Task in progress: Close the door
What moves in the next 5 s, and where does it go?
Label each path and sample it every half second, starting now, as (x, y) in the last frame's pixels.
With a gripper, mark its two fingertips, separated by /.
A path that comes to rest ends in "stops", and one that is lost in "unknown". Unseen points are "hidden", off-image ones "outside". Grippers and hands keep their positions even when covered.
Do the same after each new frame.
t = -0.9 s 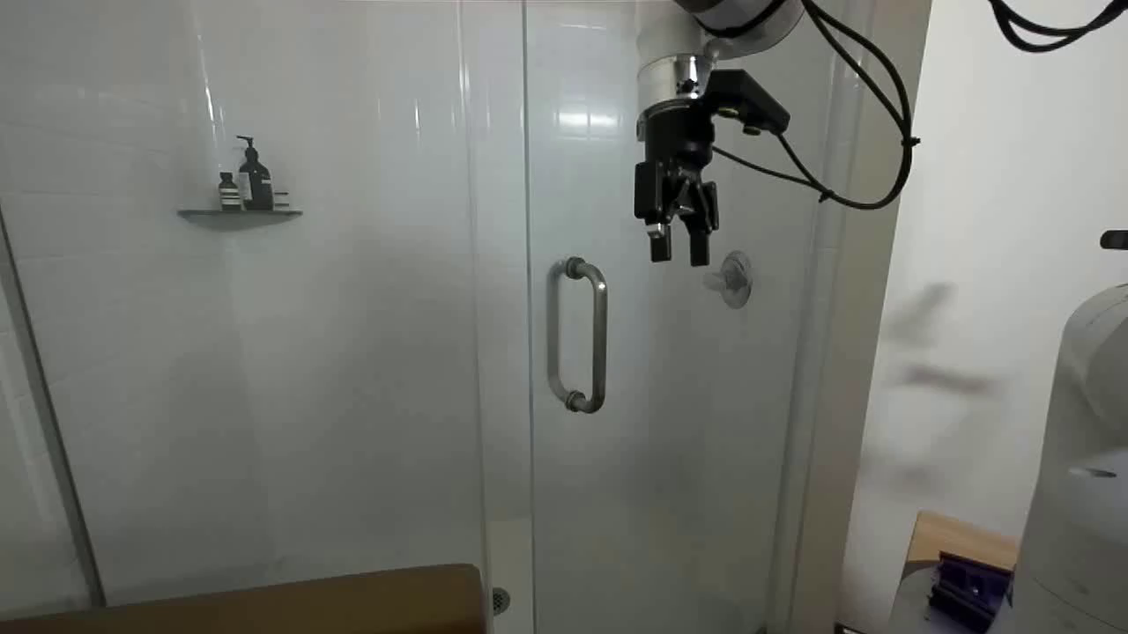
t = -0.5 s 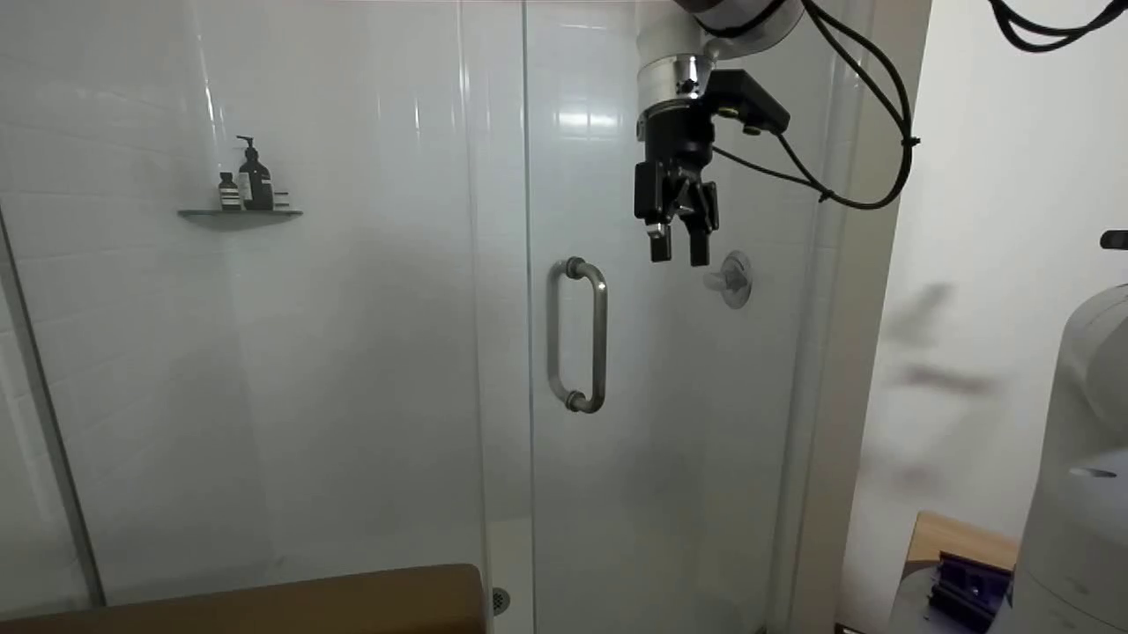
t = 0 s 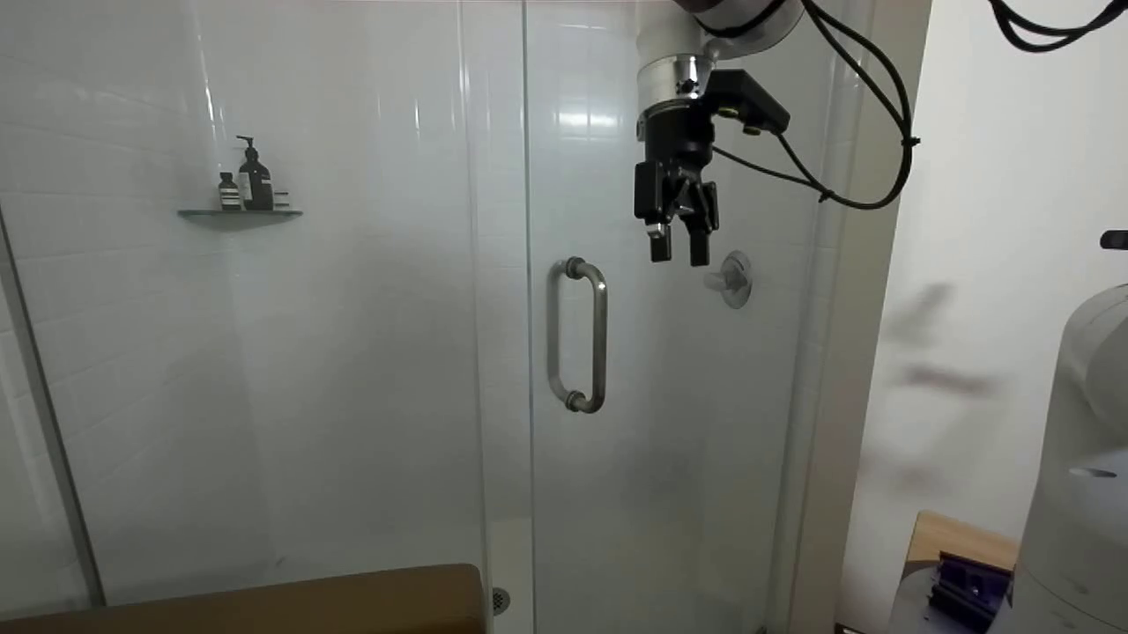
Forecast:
gripper: (699, 264)/(662, 260) (699, 264)/(662, 260) (675, 256)/(635, 251) (654, 247)/(614, 241) (626, 232)/(585, 225) (617, 228)/(576, 220) (620, 230)/(579, 223) (626, 228)/(582, 223) (650, 256)/(607, 254) (693, 328)/(652, 330) (684, 337)/(645, 339)

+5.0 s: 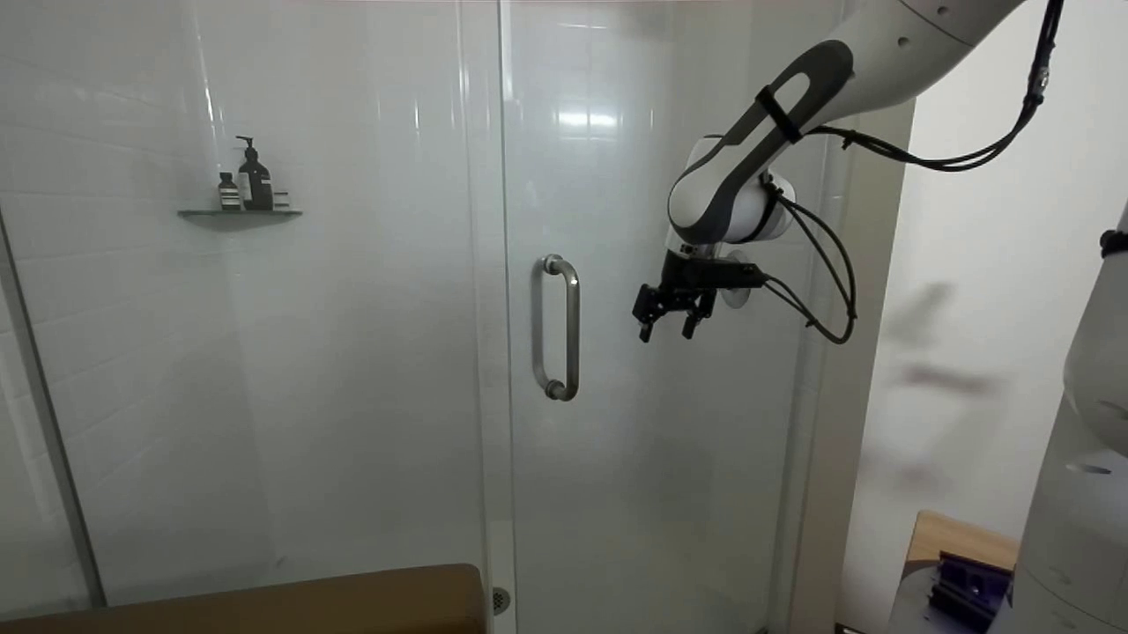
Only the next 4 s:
gripper: (684, 337)/(645, 339) (681, 333)/(641, 335) (666, 326)/(626, 328) (656, 326)/(617, 327) (656, 330)/(617, 333) (673, 334)/(636, 343) (678, 333)/(649, 344) (669, 301)/(642, 309) (667, 244)/(640, 241)

